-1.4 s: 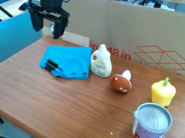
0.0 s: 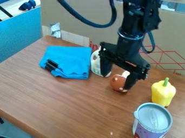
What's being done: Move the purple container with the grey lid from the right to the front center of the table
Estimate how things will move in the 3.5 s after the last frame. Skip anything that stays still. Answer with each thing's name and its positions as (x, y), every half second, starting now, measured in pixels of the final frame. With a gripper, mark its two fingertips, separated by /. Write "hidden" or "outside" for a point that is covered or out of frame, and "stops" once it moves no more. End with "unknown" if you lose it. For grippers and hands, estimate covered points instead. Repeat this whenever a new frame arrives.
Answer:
purple container with grey lid: (152, 124) (152, 124) (152, 124) (156, 122) (134, 120) (116, 117) (97, 114) (78, 111)
black robot gripper: (105, 77)/(126, 90) (125, 92)/(148, 107) (140, 106)/(163, 123) (144, 104)/(165, 121) (114, 101)/(134, 118) (95, 85)/(113, 101) (76, 68)/(92, 83) (57, 52)/(72, 66)

